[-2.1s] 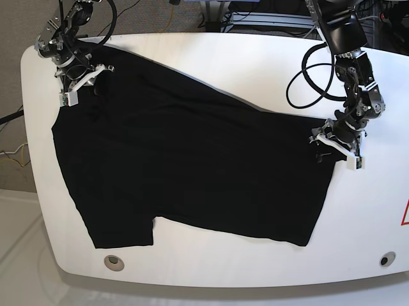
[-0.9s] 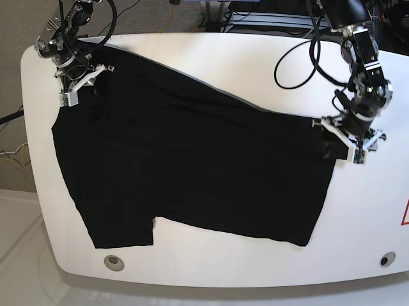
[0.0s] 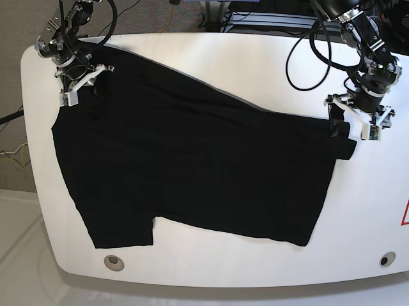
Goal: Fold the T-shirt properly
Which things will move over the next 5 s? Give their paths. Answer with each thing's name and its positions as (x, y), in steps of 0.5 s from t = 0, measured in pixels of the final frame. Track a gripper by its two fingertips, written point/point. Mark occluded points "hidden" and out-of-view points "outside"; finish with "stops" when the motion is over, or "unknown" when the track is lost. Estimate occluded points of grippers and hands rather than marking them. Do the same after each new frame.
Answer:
robot's left gripper: (363, 139)/(335, 136) (359, 135)/(333, 134) (360, 132)/(336, 133) (353, 136)/(330, 139) (339, 139)/(324, 141) (330, 137)/(328, 137) (330, 136)/(328, 136) (330, 136)/(328, 136) stops
robot's right gripper: (103, 91)/(99, 91) (103, 89)/(99, 89) (103, 89)/(99, 89) (103, 89)/(99, 89) (103, 89)/(99, 89) (101, 88)/(97, 88) (98, 90)/(73, 92) (81, 67)/(56, 67) (75, 55)/(52, 51) (85, 52)/(62, 47) (81, 60)/(76, 59)

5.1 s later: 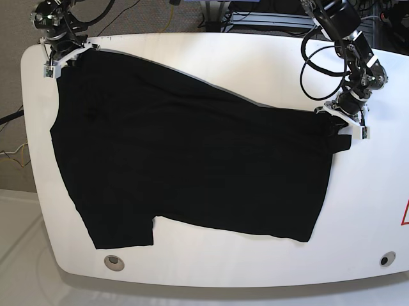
black T-shirt: (185, 154) (192, 146) (198, 140) (201, 137) (203, 135) (205, 134) (202, 133) (201, 133) (202, 131) stops
robot's left gripper: (330, 132)/(328, 132) (337, 112)/(335, 112) (343, 93)/(341, 93) (349, 80)/(347, 81) (350, 79)/(348, 79) (351, 79)/(346, 79) (357, 80)/(340, 81) (359, 82)/(341, 83) (366, 78)/(348, 78) (380, 79)/(361, 80) (396, 97)/(376, 97)
robot's right gripper: (82, 62)/(79, 61) (85, 66)/(82, 65) (86, 68)/(82, 67) (84, 69)/(81, 68) (83, 68)/(80, 68) (80, 66)/(77, 66) (80, 66)/(76, 65) (76, 65)/(72, 64) (72, 63)/(69, 62) (73, 63)/(69, 62) (76, 64)/(61, 62)

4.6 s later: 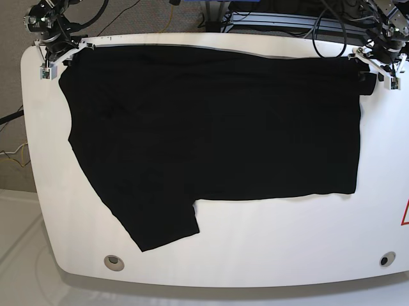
robot's left gripper: (383, 80)/(364, 81) (397, 101)/(377, 101) (398, 111)/(378, 111) (399, 110)/(379, 110) (392, 103)/(372, 103) (388, 107)/(368, 107) (387, 105)/(367, 105) stops
robot's right gripper: (73, 63)/(70, 62) (75, 65)/(60, 63) (73, 67)/(58, 65) (69, 76)/(47, 74) (85, 78)/(63, 77) (96, 94)/(73, 95) (105, 104)/(82, 106) (110, 108)/(94, 110) (106, 113)/(101, 113) (111, 112)/(106, 112) (131, 121)/(126, 121)

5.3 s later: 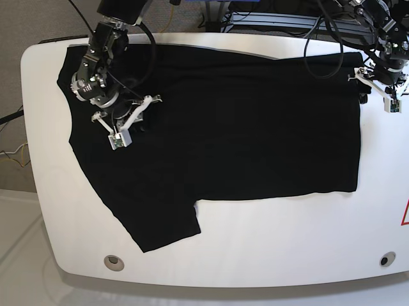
robot's left gripper: (385, 103)/(364, 103) (385, 100)/(365, 100) (385, 101)/(364, 100) (384, 101)/(364, 100) (384, 98)/(363, 97) (384, 94)/(363, 93) stops
robot's right gripper: (147, 128)/(142, 129) (150, 144)/(145, 145) (121, 131)/(115, 132) (128, 94)/(104, 100) (136, 86)/(113, 91) (139, 84)/(116, 89) (137, 85)/(128, 86) (141, 95)/(139, 95) (159, 112)/(157, 112) (172, 134)/(171, 135) (177, 135)/(171, 137)

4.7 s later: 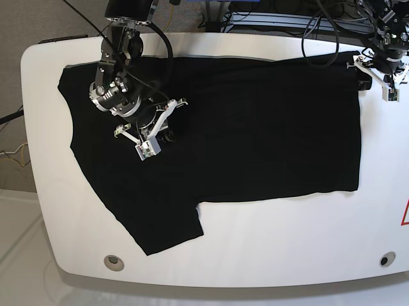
robot's left gripper: (383, 91)/(363, 91) (383, 91)/(363, 90) (383, 93)/(363, 93) (390, 105)/(369, 104) (396, 118)/(376, 117) (400, 126)/(379, 125) (401, 125)/(380, 124) (401, 134)/(380, 133) (394, 137)/(372, 135) (394, 139)/(373, 138) (387, 147)/(367, 145)
robot's right gripper: (174, 139)/(172, 139) (181, 132)/(166, 138) (160, 134)/(140, 139) (139, 139)/(119, 143) (132, 143)/(111, 146) (125, 154)/(105, 157) (118, 157)/(98, 159) (115, 162)/(95, 164) (108, 172)/(88, 173) (107, 173)/(87, 174) (102, 183)/(81, 183)

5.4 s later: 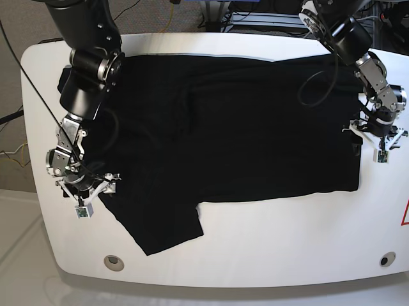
robot's left gripper: (378, 157)/(358, 156) (379, 163)/(359, 162) (387, 168)/(367, 167) (391, 175)/(371, 173) (396, 177)/(377, 176) (389, 173)/(370, 172) (386, 172)/(367, 171) (369, 169)/(350, 169) (366, 170)/(349, 173) (356, 174)/(340, 177) (345, 177)/(328, 180)
robot's right gripper: (113, 193)/(89, 194) (119, 195)/(97, 195) (107, 190)/(86, 188) (115, 187)/(94, 185) (123, 187)/(102, 186) (124, 186)/(114, 185) (125, 182)/(124, 182) stops

